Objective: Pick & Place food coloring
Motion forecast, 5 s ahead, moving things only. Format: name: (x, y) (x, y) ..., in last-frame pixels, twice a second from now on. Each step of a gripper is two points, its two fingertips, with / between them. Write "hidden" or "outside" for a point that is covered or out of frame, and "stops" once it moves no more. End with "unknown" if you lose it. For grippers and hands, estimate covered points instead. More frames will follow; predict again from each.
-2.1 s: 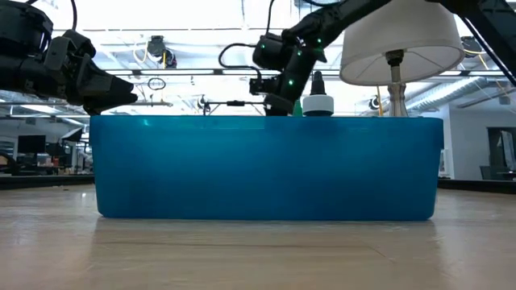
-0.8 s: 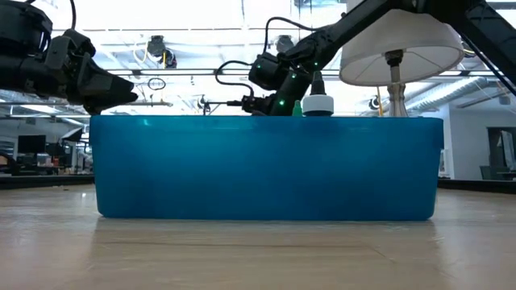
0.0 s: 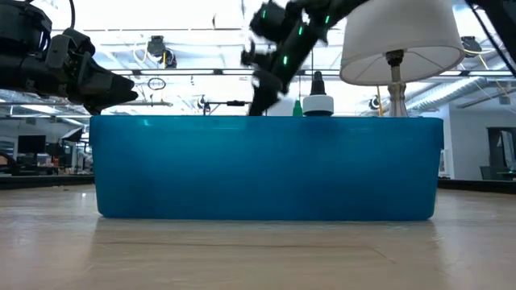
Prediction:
purple-capped food coloring bottle: hidden (246, 77) (248, 93) (252, 119) (256, 146) stops
robot's right gripper: (251, 125)/(254, 124) (239, 50)/(239, 55) (251, 110)/(249, 114) (254, 140)/(250, 142) (232, 71)/(230, 81) (244, 95)/(241, 91) (261, 174)/(251, 166) (250, 178)/(239, 167) (256, 192)/(245, 183) (244, 187)/(240, 180) (256, 111)/(255, 108)

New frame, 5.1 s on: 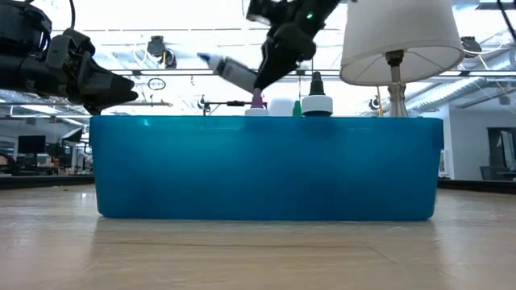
blue-capped food coloring bottle: (232, 72) (237, 50) (226, 44) (215, 39) (210, 37) (210, 41) (210, 23) (211, 27) (211, 31) (211, 49) (219, 82)
robot's left gripper: (141, 96)/(137, 85) (142, 80)/(140, 68) (143, 67)/(139, 52) (164, 44)/(158, 29) (223, 15)/outside (223, 17)/(218, 3) (223, 25)/(220, 13) (221, 16)/(219, 4) (221, 17)/(219, 6) (215, 40)/(212, 34) (217, 57)/(209, 50)
robot's right gripper: (257, 96)/(256, 95) (251, 74)/(251, 73) (241, 66)/(242, 66) (226, 62)/(229, 62) (217, 68)/(221, 68) (218, 69)/(221, 69) (217, 55)/(220, 56) (216, 54)/(220, 55) (216, 55)/(220, 56) (234, 57)/(238, 61) (252, 17)/(255, 31)

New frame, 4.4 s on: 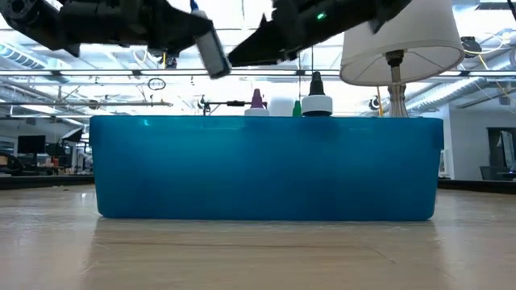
blue-capped food coloring bottle: (209, 42) (217, 75) (226, 108) (230, 128) (233, 138) (235, 148) stops
robot's left gripper: (219, 27)/(216, 20) (211, 47)/(204, 40) (242, 103)/(237, 100) (252, 130)/(249, 128) (256, 138)/(253, 135) (254, 93)/(248, 67) (160, 11)/outside (117, 14)/outside (119, 26)/(97, 0) (116, 34)/(99, 10) (116, 34)/(99, 10)
robot's right gripper: (223, 61)/(228, 64) (252, 16)/(255, 31) (251, 15)/(254, 29) (251, 16)/(254, 29) (251, 16)/(254, 29) (251, 7)/(253, 22) outside/(313, 10) (364, 39)/(363, 49) (378, 30)/(376, 49) (409, 14)/(393, 38) (403, 28)/(394, 46)

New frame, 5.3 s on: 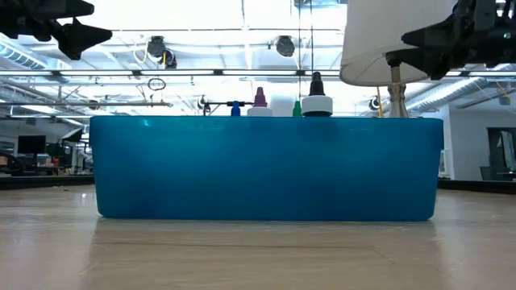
robot's left gripper: (116, 34)/(99, 10) (116, 36)/(99, 12) (116, 38)/(98, 14) (115, 51)/(98, 30) (129, 59)/(114, 40) (131, 77)/(117, 62) (127, 77)/(101, 58) (136, 91)/(118, 76) (137, 93)/(124, 79) (135, 92)/(122, 78) (136, 80)/(123, 65)
robot's right gripper: (397, 38)/(392, 53) (393, 50)/(387, 64) (396, 84)/(387, 98) (398, 95)/(389, 107) (398, 101)/(389, 113) stops

